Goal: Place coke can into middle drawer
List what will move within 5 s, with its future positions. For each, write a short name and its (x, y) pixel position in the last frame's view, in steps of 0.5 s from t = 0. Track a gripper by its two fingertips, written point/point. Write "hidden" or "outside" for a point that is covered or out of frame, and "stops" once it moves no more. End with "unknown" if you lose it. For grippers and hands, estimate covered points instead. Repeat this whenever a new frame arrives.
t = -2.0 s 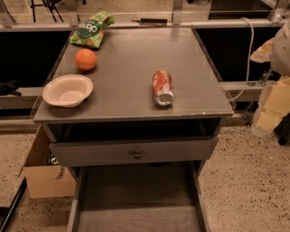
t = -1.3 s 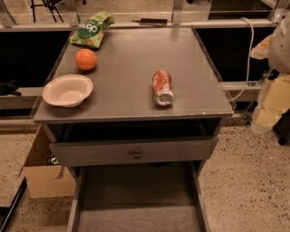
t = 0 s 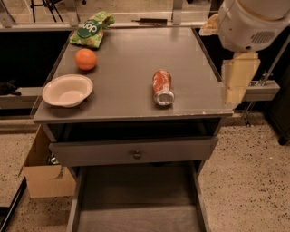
robot gripper: (200, 33)/(228, 108) (184, 36)/(226, 116) (174, 39)/(218, 109) (168, 40)/(210, 98) (167, 39)/(209, 94) (166, 36)/(208, 91) (164, 32)/(208, 90) (163, 31)/(204, 86) (156, 29)/(193, 79) (150, 30)/(192, 77) (143, 31)/(191, 74)

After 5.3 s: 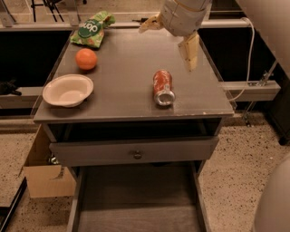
robot gripper: (139, 31)/(190, 72) (131, 32)/(188, 70) (127, 33)/(186, 68) (122, 35)/(181, 65) (117, 32)/(176, 53) (120, 35)/(176, 57) (136, 43)/(191, 67) (153, 53)/(205, 78) (142, 53)/(196, 76) (125, 51)/(181, 70) (120, 50)/(176, 68)

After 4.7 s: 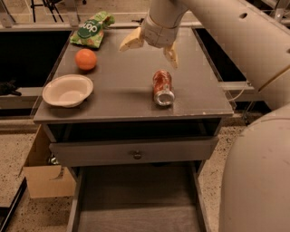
red coke can: (163, 87) (163, 87) (163, 87) (163, 87) (163, 87) (163, 87) (159, 87) (157, 87) (157, 87) (157, 88) (159, 90)
robot gripper: (120, 50)/(176, 68) (123, 53)/(179, 71) (130, 61)/(186, 81) (130, 68)/(187, 84) (128, 70)/(184, 87) (132, 74)/(181, 91) (140, 83)/(172, 90) (145, 85)/(168, 92) (145, 85)/(167, 92) (147, 86)/(168, 94) (148, 88)/(170, 96)

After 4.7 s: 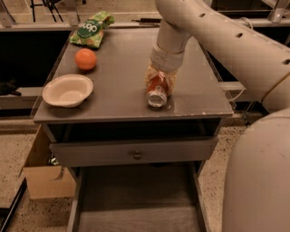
red coke can: (158, 89) (160, 91) (158, 92) (165, 82) (168, 82) (172, 94) (179, 112) (180, 118) (182, 106) (190, 91) (196, 94)
robot gripper: (147, 87)/(169, 95) (149, 89)/(171, 97) (147, 90)/(170, 98) (154, 77)/(179, 87) (157, 76)/(183, 87) (161, 88)/(187, 99) (169, 104)/(195, 116) (170, 111)/(195, 122) (171, 97)/(198, 110) (179, 82)/(206, 97) (186, 83)/(214, 99)

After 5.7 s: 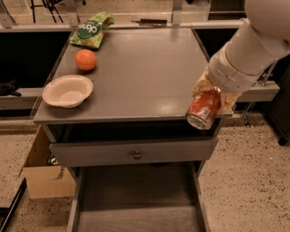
red coke can: (204, 108) (209, 133) (210, 147) (206, 151) (197, 168) (199, 196) (192, 201) (186, 200) (189, 208) hidden hidden
robot gripper: (194, 97)/(222, 113) (199, 120)/(227, 137) (199, 132)/(228, 149) (195, 137)/(224, 153) (185, 155)/(213, 169) (187, 181)/(216, 194) (180, 187)/(209, 199) (173, 187)/(201, 198) (176, 194)/(205, 205) outside outside

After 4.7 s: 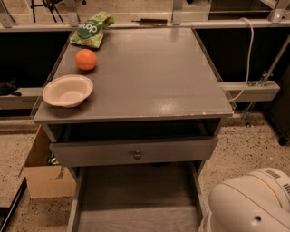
red coke can: hidden hidden hidden (175, 226) (171, 224) (164, 211) (160, 208) (161, 208) (162, 209) (162, 210) (162, 213)
robot gripper: outside (182, 230)/(211, 230) (173, 224)/(202, 227) (162, 214)/(192, 222) (159, 212)/(187, 220) (153, 204)/(179, 210) (150, 202)/(174, 208) (151, 202)/(175, 208) (153, 202)/(176, 210) (154, 202)/(176, 211) (154, 202)/(175, 213)

